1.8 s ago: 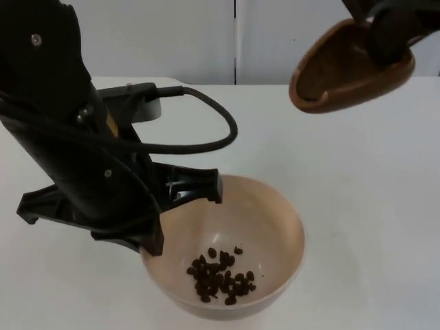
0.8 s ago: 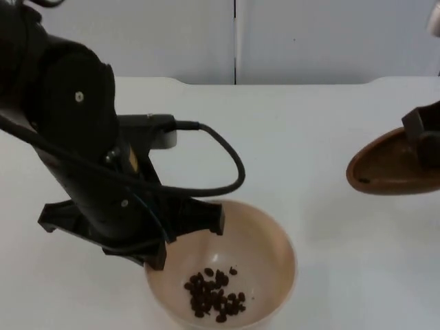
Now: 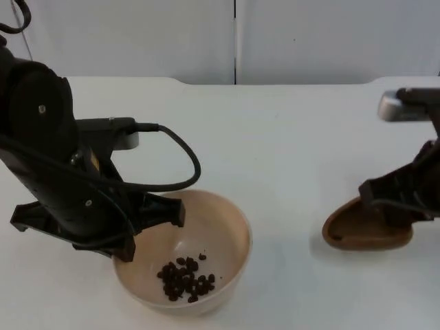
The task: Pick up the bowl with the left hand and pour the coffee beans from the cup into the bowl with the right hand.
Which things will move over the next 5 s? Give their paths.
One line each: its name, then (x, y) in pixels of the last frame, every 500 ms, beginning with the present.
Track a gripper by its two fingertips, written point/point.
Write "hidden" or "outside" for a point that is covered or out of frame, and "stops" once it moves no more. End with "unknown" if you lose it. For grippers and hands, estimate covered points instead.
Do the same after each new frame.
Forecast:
brown wooden cup: (368, 223) (361, 241) (361, 244) stops
robot's left gripper: (126, 253)/(126, 253) (127, 251)/(127, 251) (127, 251)/(127, 251) (100, 253)/(153, 253) (91, 251)/(154, 251) (84, 144)/(153, 137) (35, 10)/outside outside outside outside outside
robot's right gripper: (399, 212)/(408, 211) (390, 235)/(399, 234) (389, 234)/(398, 233) (376, 230)/(406, 228) (372, 210)/(414, 208) (409, 93)/outside outside outside outside outside outside

